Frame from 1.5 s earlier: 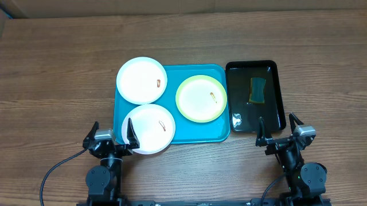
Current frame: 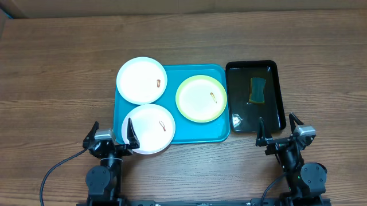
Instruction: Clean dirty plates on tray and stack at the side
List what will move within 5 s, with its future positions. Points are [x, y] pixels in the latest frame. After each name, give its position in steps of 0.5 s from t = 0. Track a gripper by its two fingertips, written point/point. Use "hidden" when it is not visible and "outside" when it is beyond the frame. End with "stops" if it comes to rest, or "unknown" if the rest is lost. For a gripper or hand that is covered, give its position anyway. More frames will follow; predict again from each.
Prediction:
robot's left gripper: [98, 123]/[128, 119] [98, 123]/[128, 119] [98, 123]/[128, 119] [98, 123]/[128, 119] [100, 123]/[130, 120] [95, 124]/[128, 123] [110, 112]/[142, 112] [140, 114]/[165, 109] [147, 115]/[173, 113] [149, 108]/[174, 106] [160, 101]/[175, 101]
robot's right gripper: [261, 119]/[289, 115] [261, 119]/[289, 115] [261, 119]/[289, 115] [261, 119]/[289, 115] [261, 119]/[289, 115] [261, 119]/[289, 115] [261, 119]/[289, 115] [262, 118]/[291, 114] [261, 118]/[285, 113] [258, 87]/[289, 90] [249, 78]/[273, 81]

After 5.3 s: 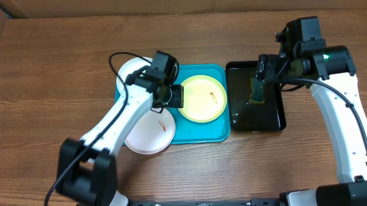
robot's left gripper: [167, 101]/[182, 100] [171, 103]/[181, 102] [173, 100]/[182, 100] [174, 99]/[181, 99] [173, 100]/[181, 100] [173, 101]/[181, 101] stops
robot's right gripper: [257, 71]/[281, 75] [248, 81]/[270, 83] [248, 99]/[267, 101] [243, 98]/[267, 101] [248, 87]/[259, 89] [246, 87]/[259, 90] [246, 95]/[260, 98] [251, 98]/[254, 99] [247, 99]/[257, 101] [255, 99]/[255, 99] [257, 94]/[257, 94]

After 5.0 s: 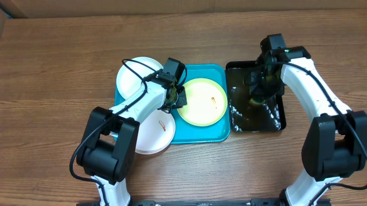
green and yellow sponge: [257, 93] [256, 94] [255, 95] hidden hidden hidden hidden hidden [199, 104] [203, 100] [208, 96]
robot's right gripper: [257, 94]/[257, 94] [255, 95]/[255, 95] [255, 97]/[255, 97] [238, 94]/[238, 94] [214, 93]/[215, 93] [218, 95]/[219, 95] [218, 98]/[218, 98] [209, 102]/[210, 102] [198, 102]/[198, 102] [213, 94]/[213, 94] [216, 93]/[217, 93]

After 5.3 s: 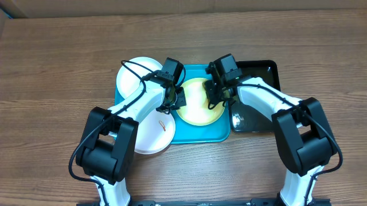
yellow plate: [201, 102] [201, 102] [200, 102] [200, 102] [200, 101] [201, 97] [202, 94] [203, 88] [211, 86] [224, 84] [238, 80]
green and yellow sponge: [210, 93] [203, 99] [229, 85] [261, 87] [265, 91] stops
robot's left gripper: [175, 105]/[176, 105] [175, 105]/[176, 105] [173, 107]/[177, 106] [171, 106]/[178, 105] [171, 106]/[178, 105] [171, 105]/[179, 104] [176, 102]/[176, 102] [176, 90]/[176, 90] [185, 85]/[185, 85] [190, 85]/[190, 85] [211, 75]/[211, 75]
robot's right gripper: [210, 96]/[211, 95] [198, 108]/[199, 107] [228, 82]/[229, 82] [261, 88]/[263, 88] [256, 92]/[271, 95] [256, 71]/[282, 77] [260, 72]/[287, 77] [260, 72]/[287, 77] [260, 72]/[287, 77] [264, 67]/[290, 74] [326, 71]/[345, 91]

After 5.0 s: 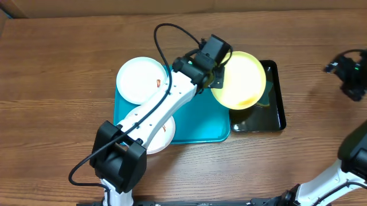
yellow plate: [238, 80] [241, 79] [263, 77] [266, 77] [267, 80] [247, 83] [157, 62] [124, 74] [91, 86] [79, 91] [80, 92]
robot's left gripper: [211, 75]/[211, 75] [217, 71]/[217, 71] [243, 70]/[243, 70] [253, 66]/[253, 66] [253, 69]/[253, 69] [226, 67]/[226, 67] [127, 69]/[127, 69] [51, 104]/[51, 104] [56, 110]/[56, 110] [71, 117]/[88, 99] [100, 127]/[119, 115]
robot's right gripper: [326, 71]/[345, 91] [344, 75]/[360, 98] stops

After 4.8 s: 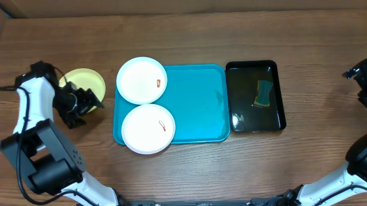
white plate with red smear: [148, 129] [148, 129] [157, 126] [167, 122] [176, 116] stops
robot's left gripper: [88, 123]/[105, 107] [115, 138]/[133, 130] [131, 138]/[147, 133] [144, 135]/[159, 130] [164, 126]/[180, 124] [152, 118]/[170, 115] [145, 124]/[161, 122] [147, 124]/[161, 122] [146, 127]/[161, 124] [148, 131]/[161, 128] [154, 131]/[160, 130]

